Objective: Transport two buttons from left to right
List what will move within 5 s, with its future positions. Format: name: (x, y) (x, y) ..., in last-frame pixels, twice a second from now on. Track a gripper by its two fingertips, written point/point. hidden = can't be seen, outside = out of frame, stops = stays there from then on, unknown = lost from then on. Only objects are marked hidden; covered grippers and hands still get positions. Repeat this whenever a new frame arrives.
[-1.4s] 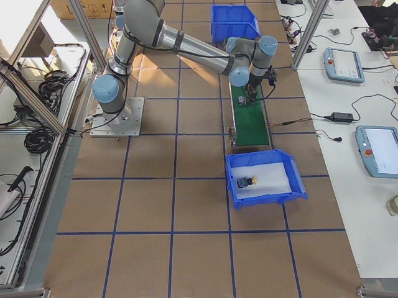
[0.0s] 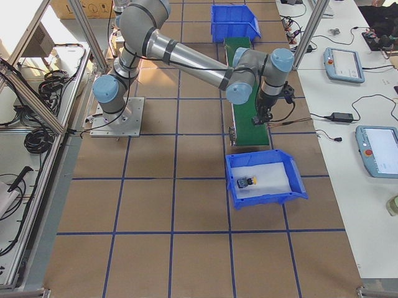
red-capped push button: (262, 119) (274, 150) (273, 167) (271, 177) stops
robot's right gripper: (260, 120)/(262, 126) (272, 151)/(275, 158) (271, 169)/(273, 178) (268, 172)/(269, 180) (267, 169)/(269, 184) (263, 148)/(267, 167) (240, 100)/(241, 118) (231, 64)/(233, 78) (227, 50)/(230, 62) (224, 49)/(226, 61) (219, 46)/(219, 58)

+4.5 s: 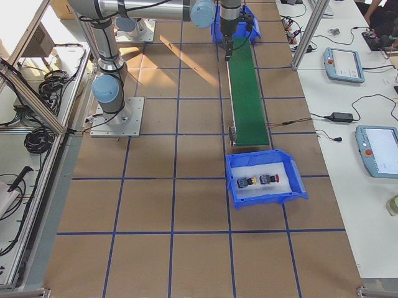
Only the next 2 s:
robot's right gripper: (224, 48)/(227, 60) (219, 46)/(220, 58) (214, 44)/(214, 56) stops

